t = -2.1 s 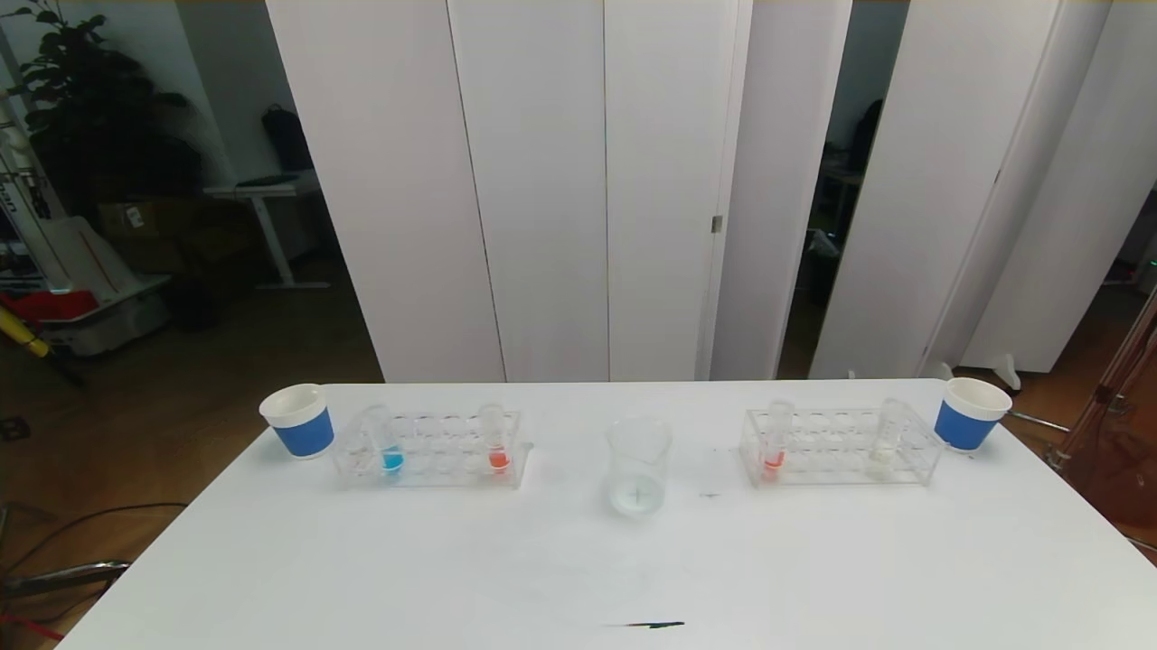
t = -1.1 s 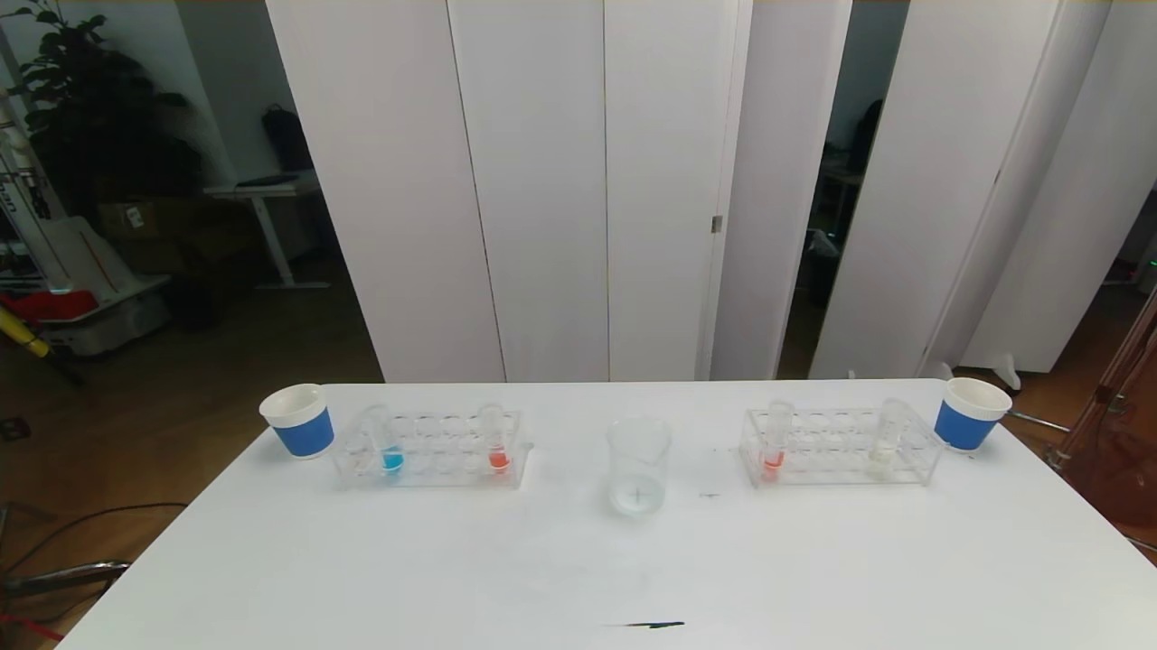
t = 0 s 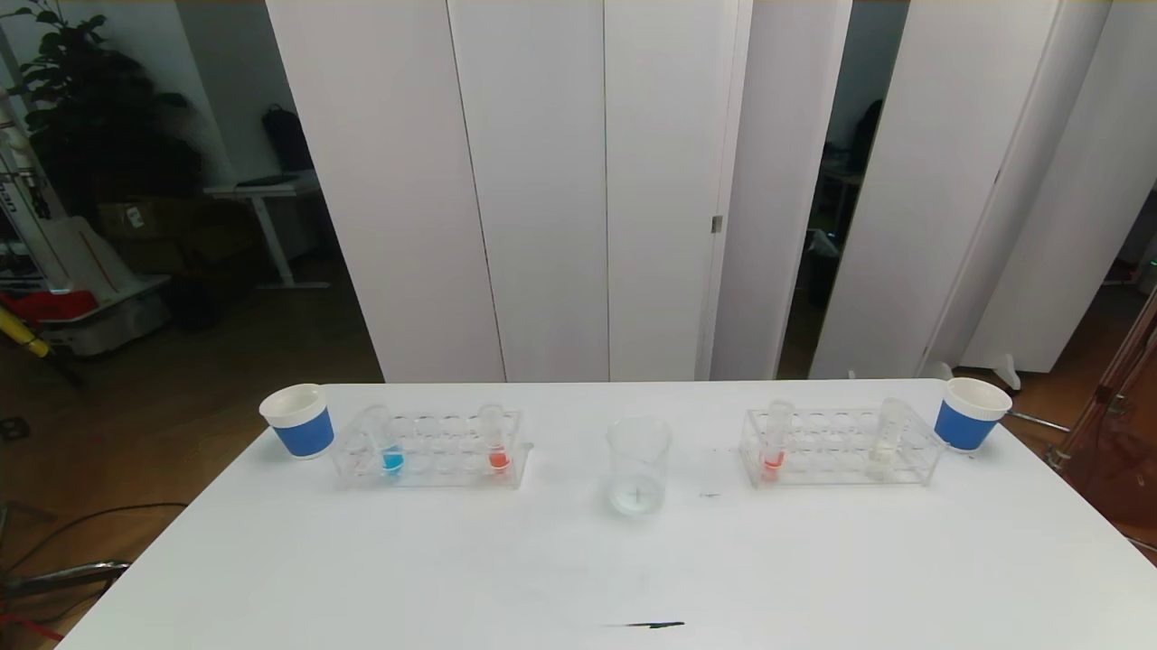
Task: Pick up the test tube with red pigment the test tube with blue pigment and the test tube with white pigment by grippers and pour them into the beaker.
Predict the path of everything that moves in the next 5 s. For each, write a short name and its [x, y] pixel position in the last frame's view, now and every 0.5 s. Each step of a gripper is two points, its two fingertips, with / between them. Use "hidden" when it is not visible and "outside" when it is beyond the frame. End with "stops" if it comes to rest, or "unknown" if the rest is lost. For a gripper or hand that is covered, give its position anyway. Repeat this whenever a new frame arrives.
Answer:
right gripper: outside outside outside [1058, 338]/[1131, 335] [922, 384]/[1012, 386] [807, 420]/[907, 425] [774, 416]/[860, 420] [749, 413]/[821, 415] [754, 412]/[812, 414] [759, 410]/[804, 412] [760, 411]/[799, 411]

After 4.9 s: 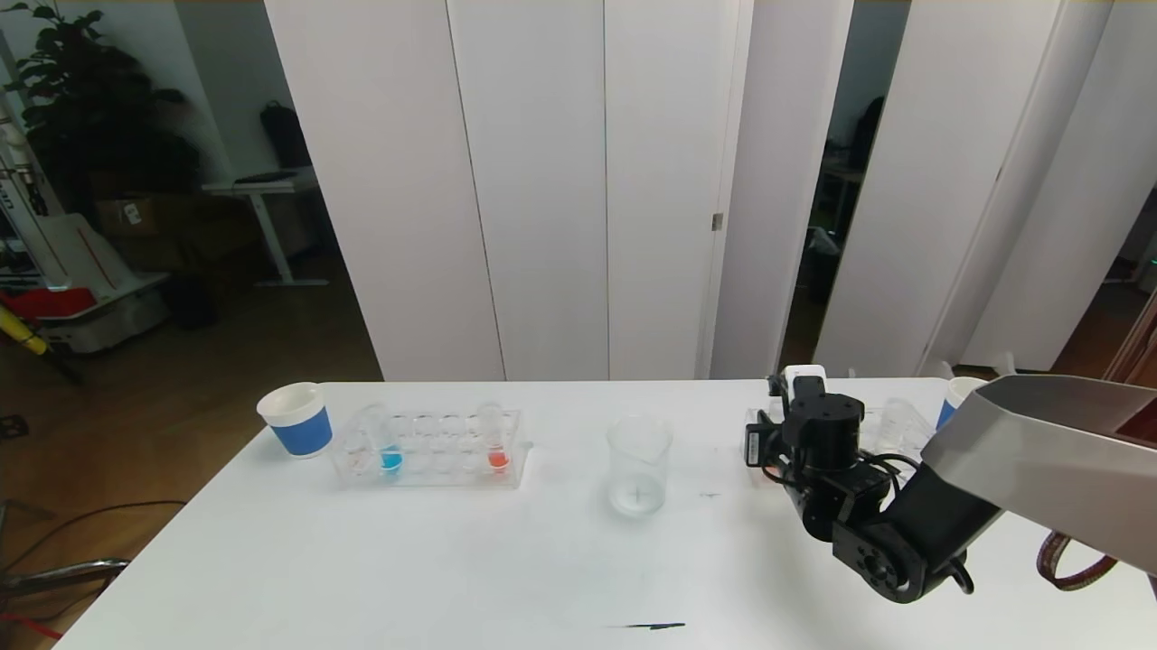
test tube with red pigment: [776, 442] [777, 438] [768, 415] [744, 366] [720, 316] [693, 306] [667, 318] [664, 332] [674, 339] stops
right gripper: [759, 412]/[799, 412] [760, 408]/[800, 408] [750, 388]/[789, 387] [722, 344]/[758, 338] [694, 300]/[727, 289] [666, 295]/[698, 279] [642, 320]/[667, 293] [639, 343]/[647, 312] [650, 347]/[653, 318] [645, 354]/[649, 326] [645, 361]/[647, 334]

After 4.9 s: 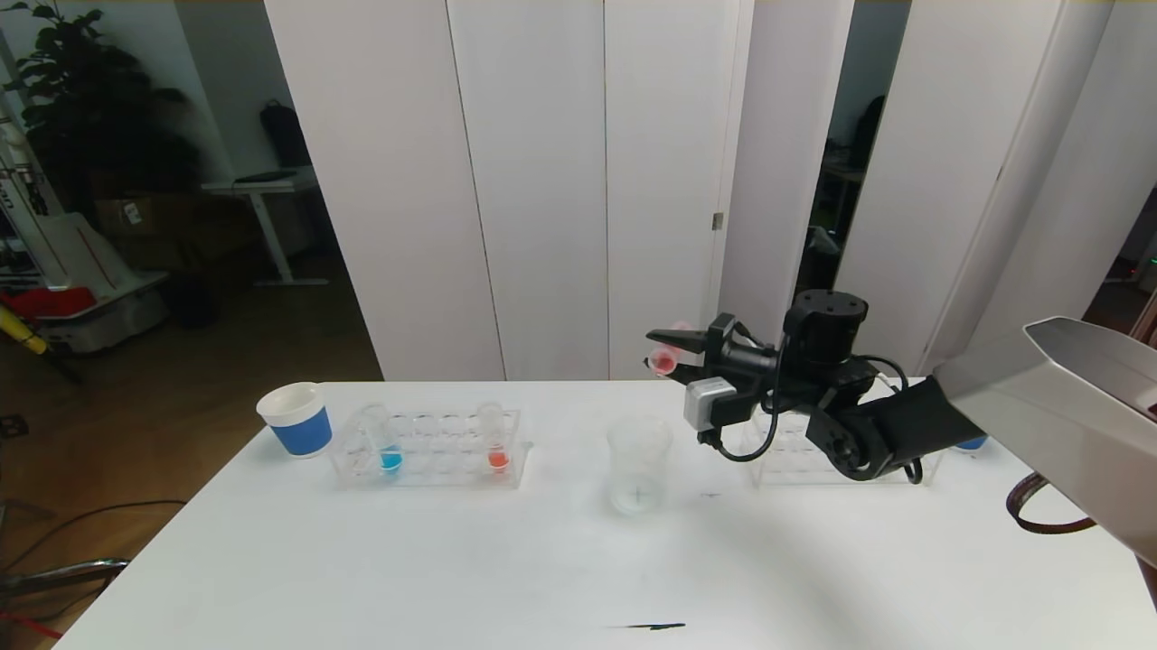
test tube with red pigment: [673, 348] [669, 344] [664, 338] [661, 330] [652, 326] [650, 325] [673, 315] [705, 300] [738, 286] [827, 281] [937, 279]
right gripper: [645, 361]/[647, 334] [642, 357]/[644, 331] [637, 353]/[639, 327] [635, 345]/[635, 321] [626, 342]/[626, 318] [625, 339]/[626, 315] [649, 320]/[659, 301] [685, 293]/[706, 282] [721, 267]/[754, 263] [811, 259]/[849, 258] [921, 257]/[961, 257]

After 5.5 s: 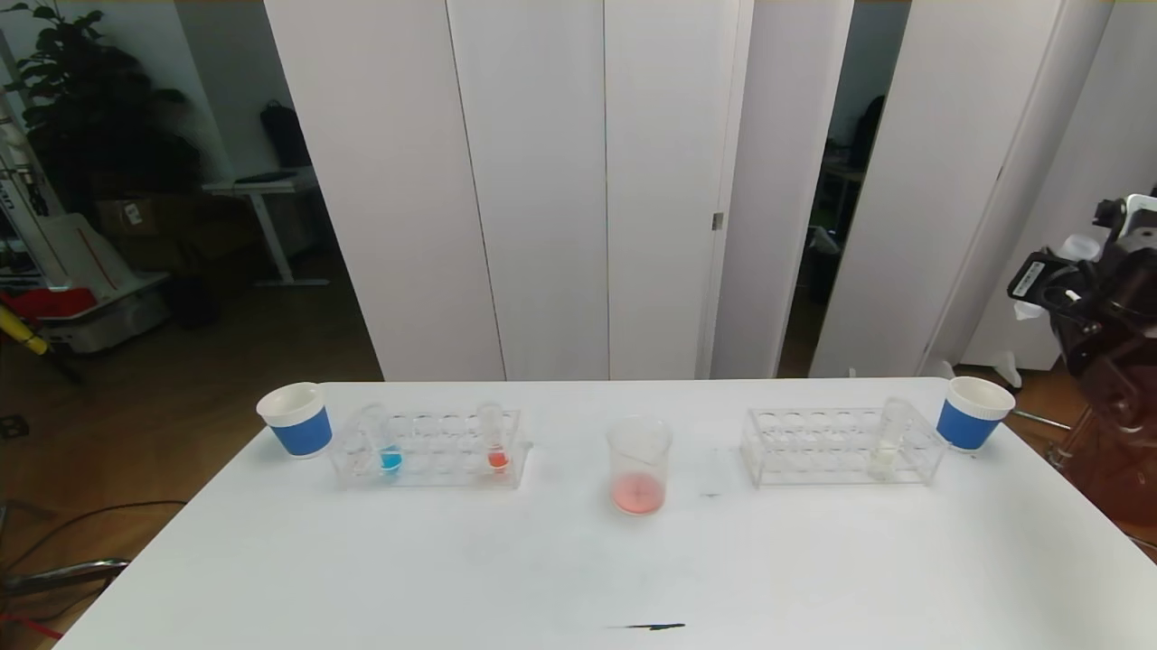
test tube with red pigment: [1054, 278] [1016, 342] [990, 383] [983, 395] [982, 408] stops
right gripper: [1038, 255]/[1081, 256] [999, 317]/[1042, 320] [966, 359]/[1016, 362] [953, 367]/[1019, 370] [955, 367]/[1033, 370] [1007, 301]/[1099, 305] [1096, 216]/[1145, 223] outside outside outside outside

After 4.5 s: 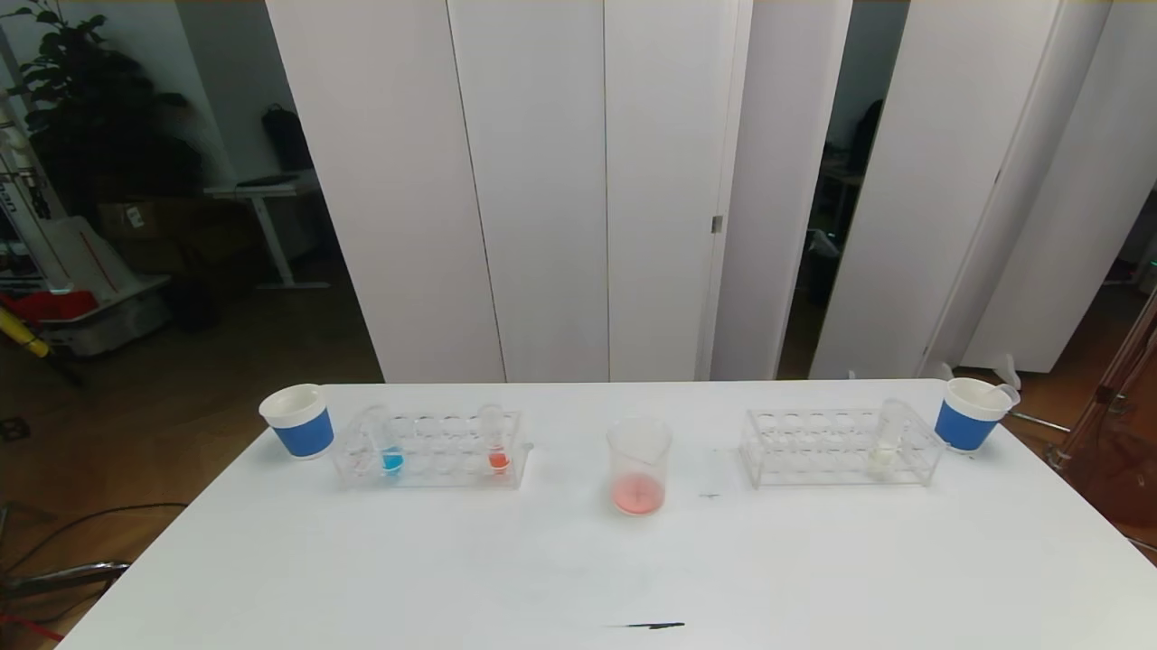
left gripper: outside outside outside outside outside outside [109, 425]/[248, 441] [233, 470]/[342, 472] [278, 452]/[375, 450] [311, 436]/[396, 433] [328, 426]/[404, 424]

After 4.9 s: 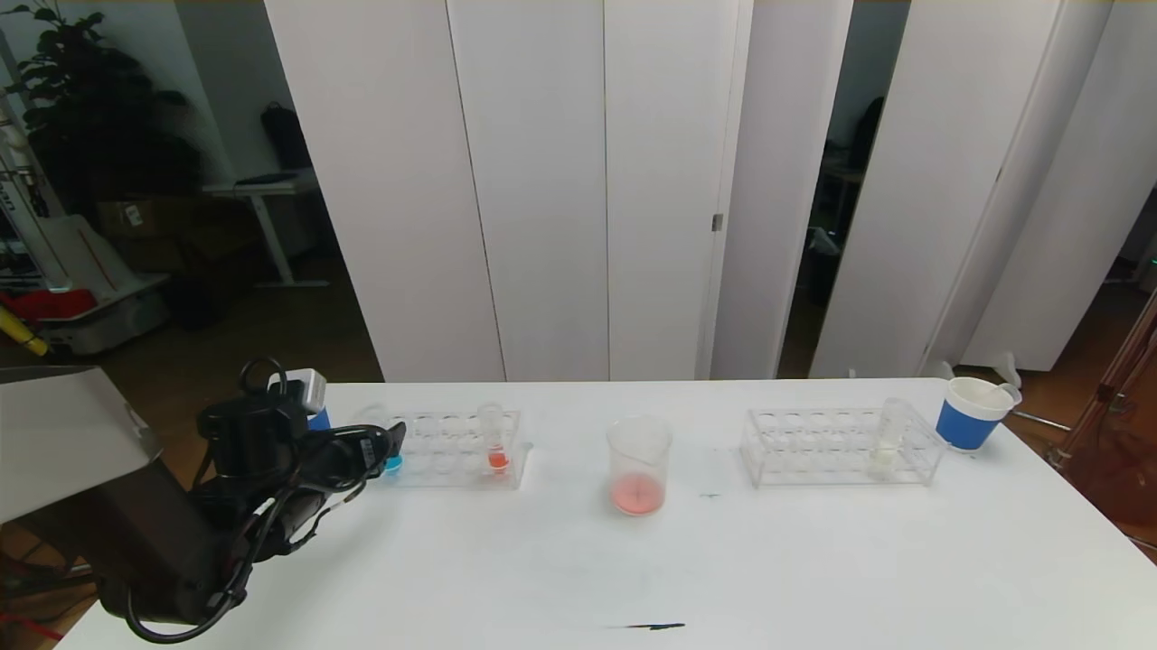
test tube with blue pigment: [383, 442] [383, 442] [382, 442] [381, 441] [380, 441] [378, 439] [367, 416] [363, 380] [397, 335] [456, 318] [526, 333]
left gripper: [325, 426]/[403, 424] [336, 424]/[407, 423] [344, 423]/[404, 421] [352, 422]/[401, 419] [360, 421]/[398, 417] [358, 419]/[396, 416] [347, 397]/[386, 393] [346, 363]/[385, 358] [385, 314]/[423, 316] [449, 296]/[482, 306] [529, 314]/[552, 334]

